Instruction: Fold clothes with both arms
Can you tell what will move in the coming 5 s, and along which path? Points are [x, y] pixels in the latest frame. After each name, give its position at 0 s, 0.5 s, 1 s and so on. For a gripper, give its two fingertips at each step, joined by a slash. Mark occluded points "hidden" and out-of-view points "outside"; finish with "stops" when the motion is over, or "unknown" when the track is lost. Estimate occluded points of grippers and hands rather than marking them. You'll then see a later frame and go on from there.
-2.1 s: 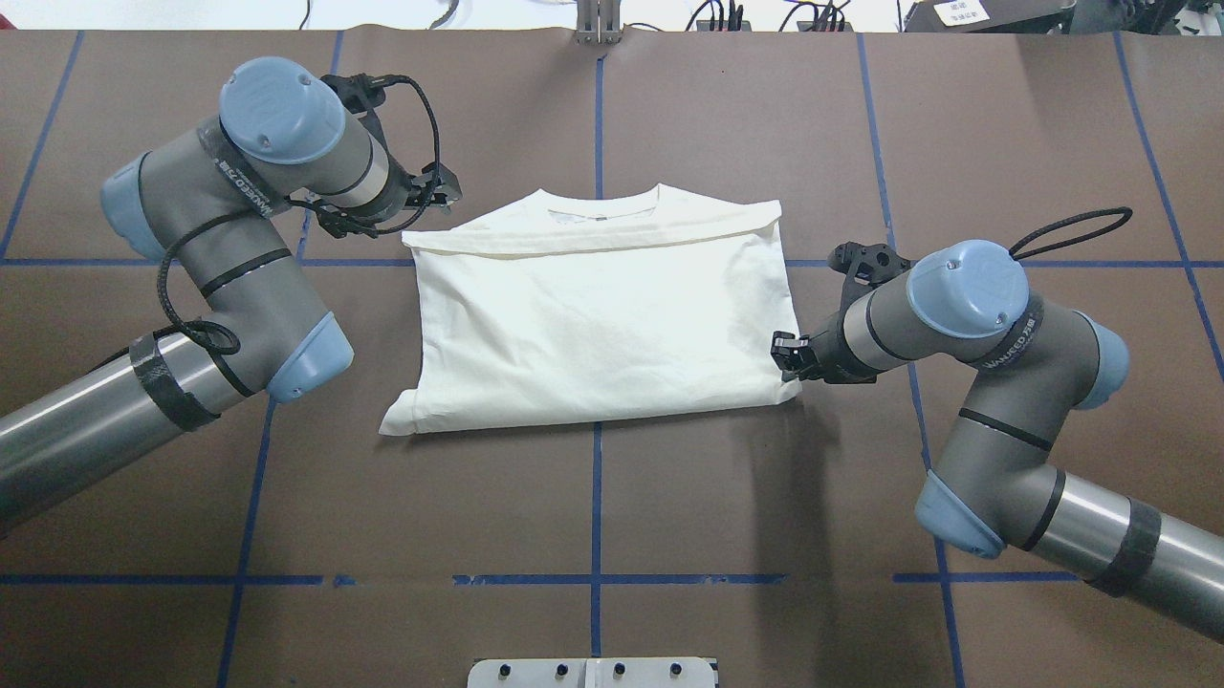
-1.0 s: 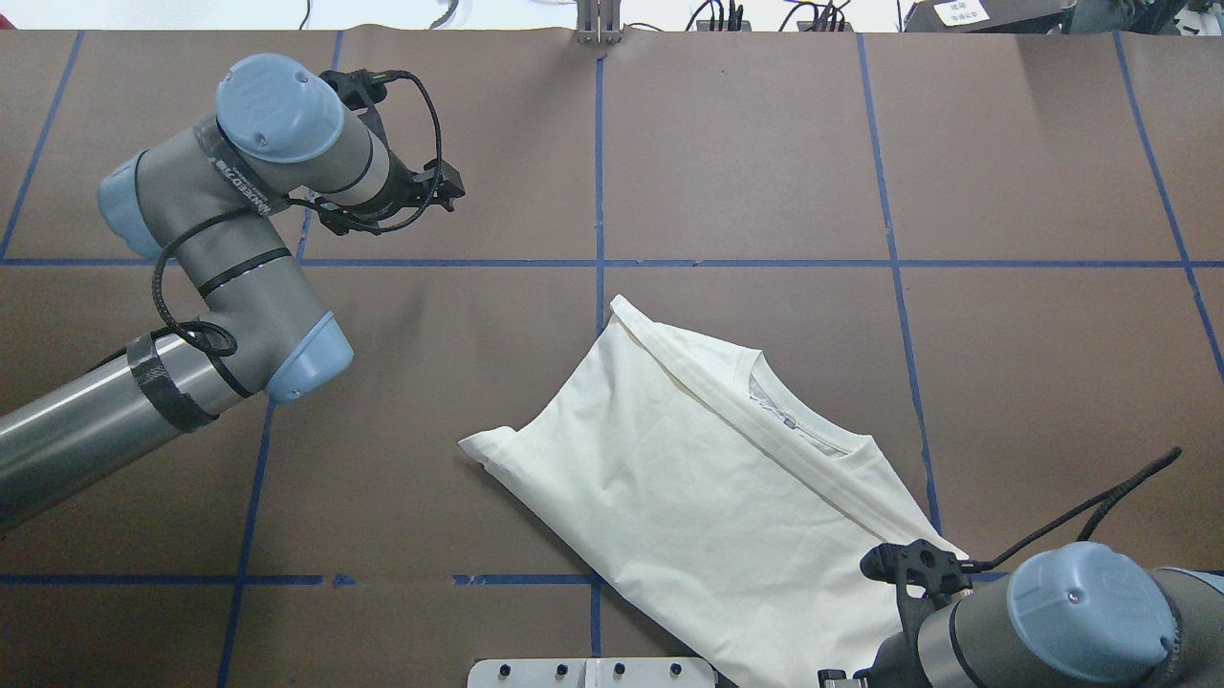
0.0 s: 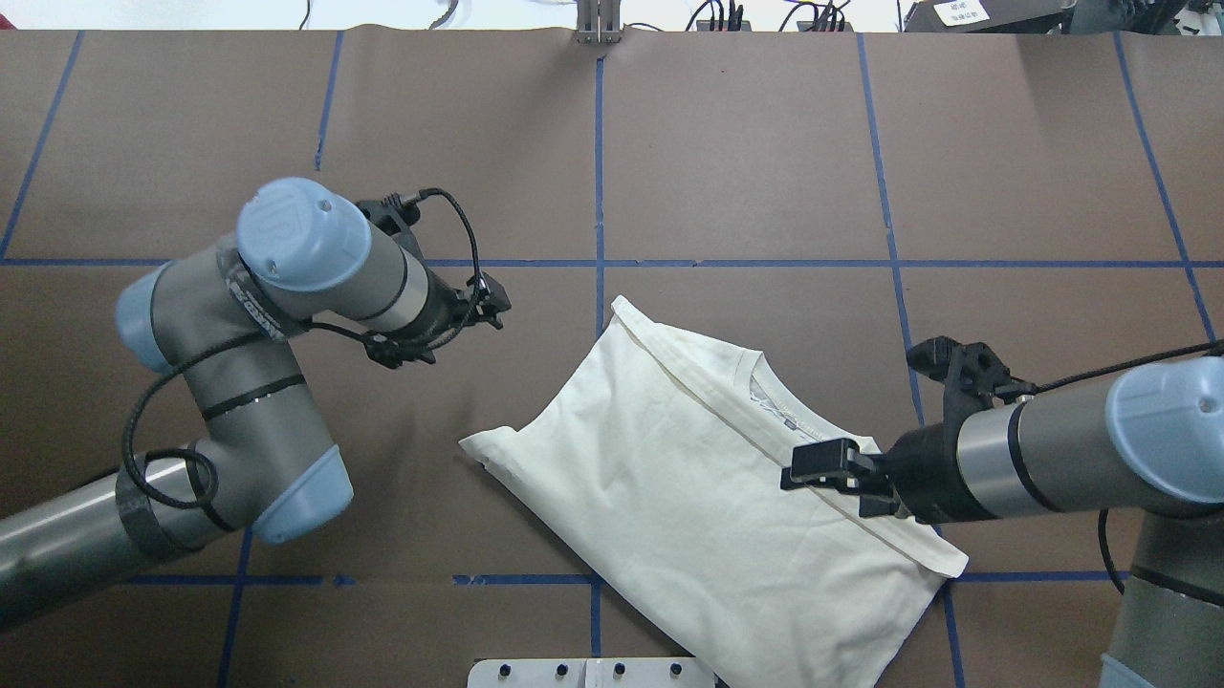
white T-shirt: [715, 505] [715, 505] [716, 504] [721, 496] [694, 468] [642, 408] [609, 344] [600, 336] stops
robot's left gripper: [443, 374]/[504, 343] [482, 478]/[533, 444] [493, 483]/[517, 466] [503, 458]/[504, 457] [475, 339]/[476, 338] [499, 227]/[500, 226] [495, 180]/[496, 179] [490, 171]/[501, 166] [453, 159]/[507, 142] [423, 174]/[488, 155] [392, 190]/[462, 172]
robot's right gripper: [781, 461]/[852, 488] [770, 390]/[838, 421] [761, 384]/[829, 416] [761, 384]/[829, 416] [763, 383]/[831, 415] [766, 382]/[834, 414] [768, 381]/[835, 413] [765, 376]/[831, 408] [767, 381]/[837, 401] [719, 420]/[796, 423] [702, 465]/[777, 455]

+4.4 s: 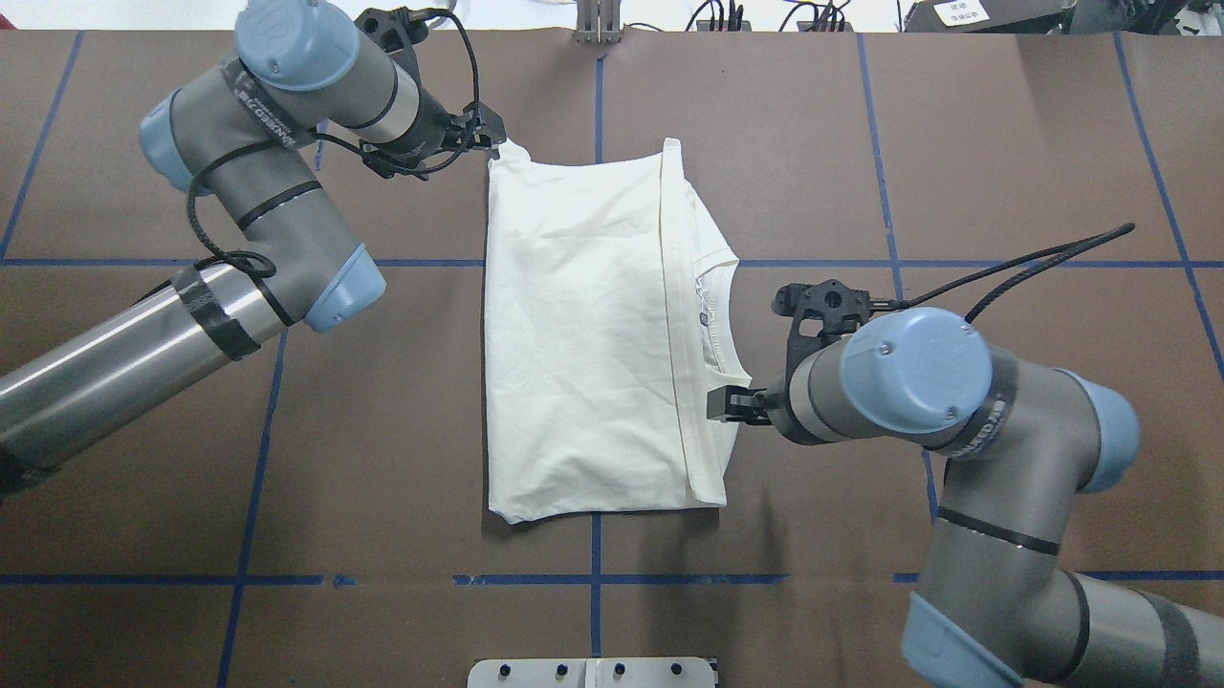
robot's left gripper: [428, 172]/[492, 153] [394, 188]/[464, 170] [386, 195]/[456, 178] [385, 199]/[456, 182] [389, 201]/[459, 184] [390, 203]/[460, 187] [398, 214]/[468, 198] [404, 220]/[473, 205] [408, 225]/[477, 210] [421, 294]/[488, 273] [473, 436]/[535, 404]
robot's right gripper: [726, 413]/[803, 419] [703, 459]/[779, 450] [677, 483]/[750, 468] [675, 476]/[745, 455] [685, 470]/[752, 448] [692, 460]/[761, 438] [707, 454]/[775, 433] [735, 438]/[803, 414] [774, 412]/[844, 388] [736, 369]/[811, 350] [715, 362]/[795, 352]

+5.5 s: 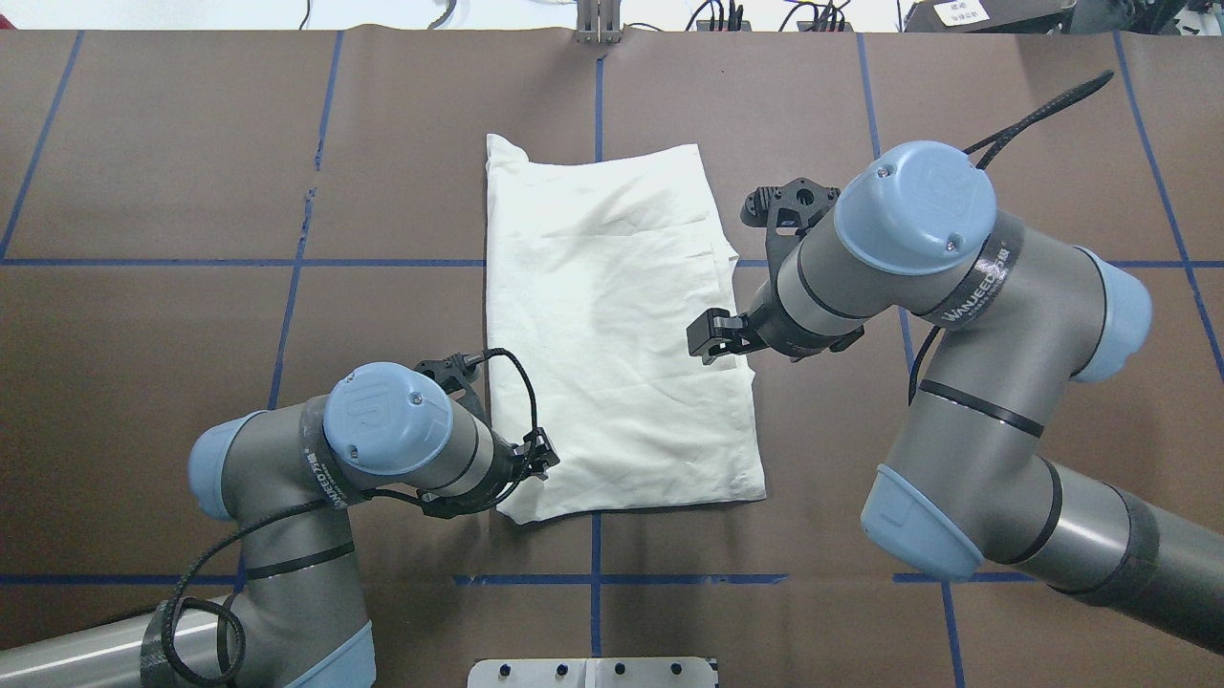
robot's left gripper: [486, 498]/[542, 470] [487, 500]/[532, 478] [491, 499]/[532, 480] [505, 493]/[517, 487] stops
robot's right gripper: [707, 357]/[787, 354] [709, 351]/[789, 350] [713, 348]/[793, 347] [718, 344]/[798, 343] [718, 346]/[798, 350] [682, 410]/[756, 439] [690, 463]/[754, 500] [694, 474]/[757, 513] [693, 478]/[756, 516] [697, 484]/[745, 513] [697, 484]/[731, 505]

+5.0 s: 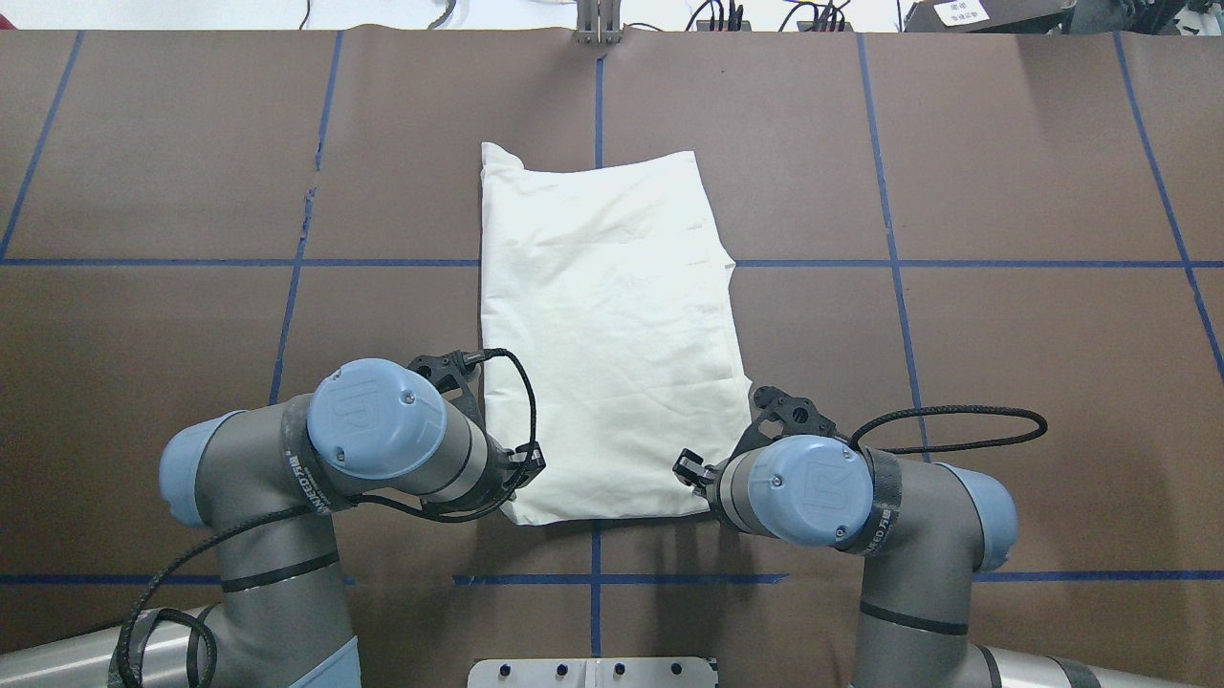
white T-shirt: [612, 342] [609, 340] [605, 345] [600, 374] [597, 354] [599, 312] [598, 286] [592, 269] [587, 264] stops
robot's left gripper: [505, 491]/[509, 489] [506, 490]/[509, 488] [502, 492]/[506, 490] [481, 520]/[485, 518] [487, 502]/[491, 500] [498, 323]/[502, 322] [500, 221]/[504, 220] [486, 207]/[489, 206] [475, 197]/[478, 196] [474, 198]/[477, 197] [436, 189]/[483, 173]
robot's right gripper: [697, 484]/[732, 505] [702, 481]/[704, 483] [697, 479]/[699, 480] [692, 526]/[695, 527] [687, 475]/[690, 476] [666, 306]/[669, 308] [669, 219]/[671, 221] [662, 201]/[664, 203] [671, 198]/[673, 200] [668, 197]/[670, 199] [667, 167]/[701, 192]

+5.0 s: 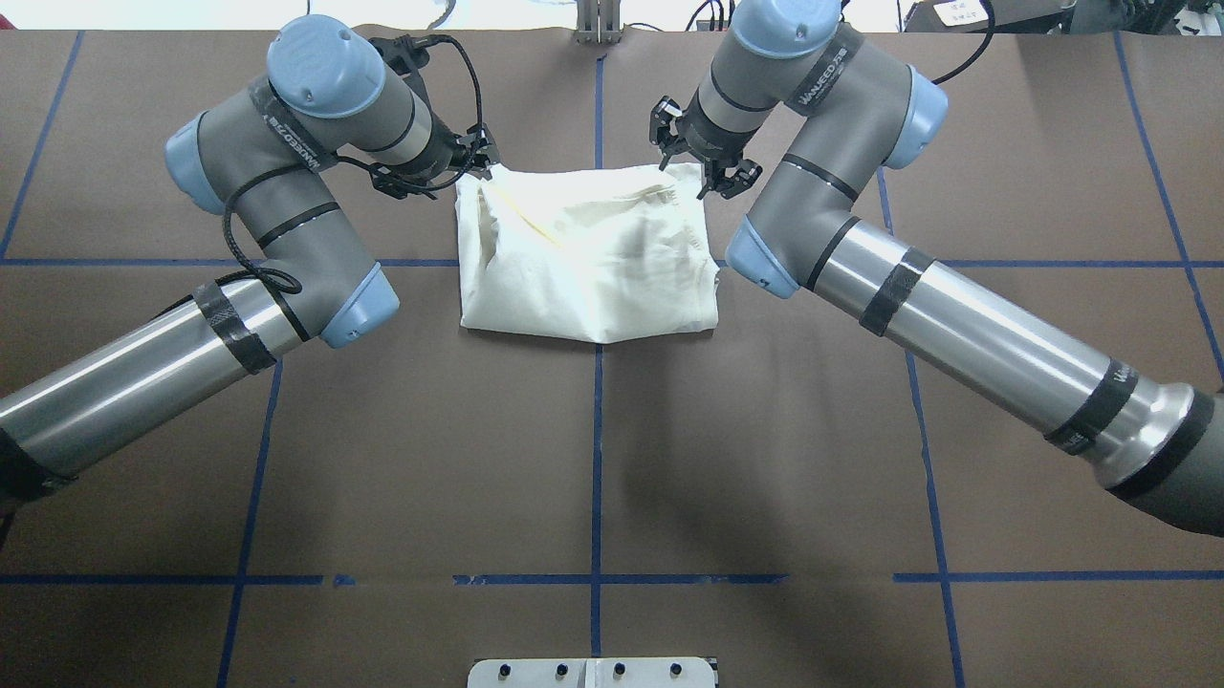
white T-shirt: [587, 254] [587, 254] [587, 254] [587, 254] [581, 266] [574, 277] stops
robot's left gripper: [438, 190]/[483, 174] [439, 185]/[501, 163] [481, 248]/[540, 227] [503, 281]/[560, 263] [502, 323]/[559, 308] [494, 361]/[551, 348] [410, 338]/[467, 328] [173, 175]/[234, 179] outside outside outside
robot's right gripper: [666, 168]/[700, 193] [694, 126]/[753, 165] [738, 105]/[797, 143] [741, 103]/[800, 141] [741, 101]/[801, 139] [742, 101]/[801, 139] [783, 110]/[845, 143] [939, 126]/[1007, 137] [1196, 155]/outside outside outside

